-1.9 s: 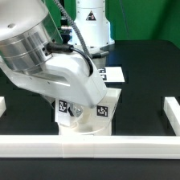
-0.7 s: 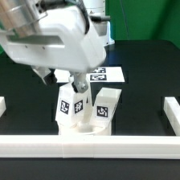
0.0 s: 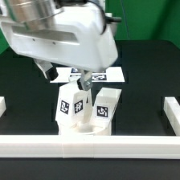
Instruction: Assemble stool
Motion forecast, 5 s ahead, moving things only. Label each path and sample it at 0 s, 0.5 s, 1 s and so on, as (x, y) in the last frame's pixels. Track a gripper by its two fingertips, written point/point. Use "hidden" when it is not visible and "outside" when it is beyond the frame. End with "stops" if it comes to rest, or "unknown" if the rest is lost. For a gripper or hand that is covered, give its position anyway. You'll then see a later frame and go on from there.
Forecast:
white stool leg: (71, 106) (71, 106) (71, 106) (71, 106) (71, 106) (71, 106) (71, 106) (71, 106) (72, 106) (74, 106) (79, 106)
white stool leg: (105, 109) (105, 109) (105, 109) (105, 109) (105, 109) (105, 109) (105, 109) (105, 109) (106, 108) (107, 108) (111, 107)
round white stool seat: (85, 127) (85, 127) (85, 127) (85, 127) (85, 127) (85, 127) (85, 127) (85, 127) (85, 127) (86, 127) (89, 126)
gripper: (56, 79)/(84, 87) (54, 84)/(84, 92) (59, 89)/(91, 97) (57, 91)/(88, 99) (51, 89)/(81, 96) (51, 90)/(81, 98) (54, 94)/(82, 102) (60, 96)/(76, 100) (62, 95)/(75, 101) (67, 94)/(74, 102) (74, 94)/(75, 103)

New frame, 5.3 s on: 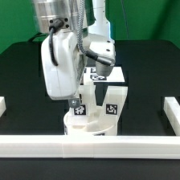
white stool leg: (81, 106) (86, 107) (91, 107) (93, 108) (94, 108) stops
white stool leg: (113, 107) (118, 105) (122, 105) (125, 105) stops
white stool leg: (85, 98) (87, 97) (90, 97) (92, 96) stops
round white stool seat: (91, 126) (95, 124) (99, 123) (102, 124) stops
gripper: (78, 94)/(76, 103) (86, 95)/(78, 104) (93, 95)/(81, 104) (99, 93)/(80, 107) (98, 86)/(76, 102) (98, 82)/(78, 98) (90, 78)/(96, 94) (85, 80)/(103, 92) (79, 83)/(116, 84) (78, 86)/(118, 80) (72, 92)/(106, 81)

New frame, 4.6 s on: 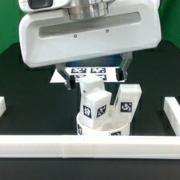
white stool leg: (95, 108) (95, 108) (95, 108) (94, 108) (92, 108) (92, 109) (91, 109) (94, 109) (98, 109) (105, 110) (111, 111)
white stool leg: (126, 105) (126, 105) (126, 105) (125, 106) (123, 106) (124, 106) (127, 105) (134, 108) (141, 109) (147, 108) (152, 108)
white stool leg: (93, 96) (93, 96) (93, 96) (93, 96) (91, 97) (92, 97) (93, 96) (106, 97) (116, 98) (118, 98) (120, 98)
round white stool seat: (103, 124) (103, 124) (103, 124) (102, 124) (101, 125) (102, 124) (104, 123) (112, 126) (119, 127) (125, 126) (128, 127)
gripper: (76, 87)/(116, 80) (71, 95)/(103, 83) (71, 103)/(104, 92) (74, 106)/(105, 96) (81, 104)/(99, 99) (80, 103)/(100, 100) (80, 102)/(100, 102) (84, 100)/(101, 104) (90, 99)/(102, 105) (99, 98)/(104, 106) (108, 98)/(107, 107)

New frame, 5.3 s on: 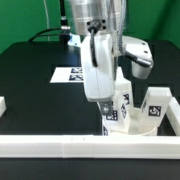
white stool leg: (155, 109) (155, 109) (155, 109) (155, 109) (155, 109) (155, 109) (155, 109) (155, 109) (154, 109) (153, 109) (150, 109)
white stool leg: (121, 98) (121, 98) (121, 98) (121, 98) (121, 98) (121, 98) (121, 98) (121, 98) (121, 98) (118, 98) (115, 99)
round white stool seat: (130, 128) (130, 128) (130, 128) (130, 128) (130, 128) (130, 128) (130, 128) (130, 128) (130, 128) (128, 128) (126, 127)
gripper: (109, 95)/(108, 110) (111, 82)/(114, 96) (105, 82)/(121, 94) (100, 85)/(135, 90) (95, 88)/(135, 87) (99, 94)/(136, 86) (98, 98)/(127, 86) (102, 105)/(121, 90) (108, 105)/(121, 95) (108, 103)/(120, 96) (106, 102)/(122, 98)

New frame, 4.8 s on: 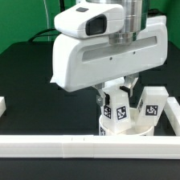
white stool leg: (116, 111) (115, 111) (114, 111) (115, 111) (118, 111) (120, 112) (124, 112) (127, 113) (125, 113) stops
white stool leg: (151, 109) (149, 109) (148, 109) (148, 109) (150, 109) (151, 109) (155, 110) (158, 111) stops
white stool leg: (116, 98) (113, 99) (113, 99) (113, 98) (116, 98) (116, 98) (124, 98) (129, 98) stops
round white stool seat: (127, 127) (125, 127) (123, 127) (123, 127) (126, 127) (127, 127) (131, 128) (134, 129) stops
gripper: (106, 103)/(122, 97) (105, 101)/(123, 98) (104, 100)/(124, 101) (107, 98)/(126, 102) (113, 99)/(127, 105) (118, 99)/(125, 106) (124, 98)/(125, 107) (126, 95)/(126, 109) (125, 83)/(129, 97) (119, 83)/(137, 96) (113, 83)/(145, 91)

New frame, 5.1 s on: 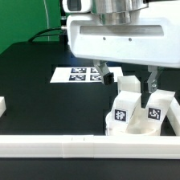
white stool leg: (124, 112) (124, 112) (124, 112) (124, 112) (124, 112) (124, 112) (124, 113) (122, 115) (120, 115) (118, 115) (117, 115)
white stool leg: (129, 98) (129, 98) (129, 98) (129, 98) (129, 98) (129, 98) (128, 98) (125, 98) stops
gripper: (111, 84)/(146, 90) (105, 87)/(145, 87) (104, 90)/(142, 85) (105, 94)/(135, 85) (106, 99)/(131, 87) (108, 106)/(132, 94) (112, 106)/(127, 98) (110, 104)/(128, 100) (108, 102)/(129, 102) (109, 101)/(130, 104) (112, 100)/(130, 105)

